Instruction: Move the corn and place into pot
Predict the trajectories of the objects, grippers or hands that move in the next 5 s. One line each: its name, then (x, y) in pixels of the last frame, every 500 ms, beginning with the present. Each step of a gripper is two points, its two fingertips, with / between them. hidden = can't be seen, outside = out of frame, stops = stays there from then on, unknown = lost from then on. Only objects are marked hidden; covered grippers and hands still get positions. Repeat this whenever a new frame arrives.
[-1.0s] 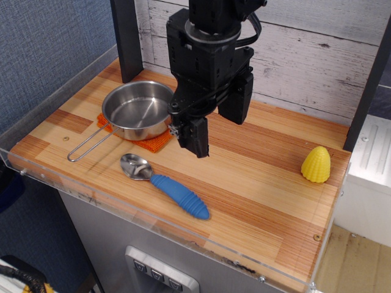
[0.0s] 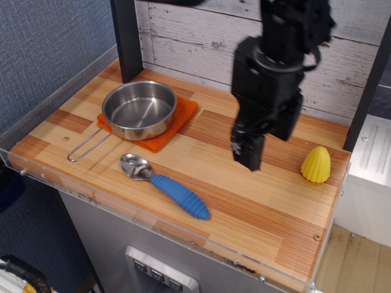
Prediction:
yellow toy corn: (316, 165) (316, 165) (316, 165) (316, 165) (316, 164) (310, 159) (287, 136) (223, 116) (162, 107) (130, 98) (114, 90)
black robot gripper: (252, 168)/(283, 138) (297, 169)/(322, 141) (320, 171)/(342, 144) (322, 182)/(340, 163) (322, 183)/(339, 167) (314, 177)/(332, 162) (292, 153)/(312, 138) (223, 133)/(244, 117) (161, 123)/(182, 104) (131, 114)/(149, 96) (117, 105)/(131, 88)

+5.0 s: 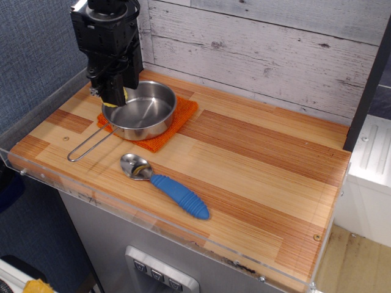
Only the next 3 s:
yellow toy corn: (114, 90) (121, 94) (124, 104) (128, 108) (131, 112) stops
black robot gripper: (117, 105)/(131, 88) (123, 108)/(137, 92) (127, 117)/(139, 103) (131, 120)/(145, 103) (134, 125)/(152, 102) (136, 106)/(156, 82) (138, 77)/(161, 49)

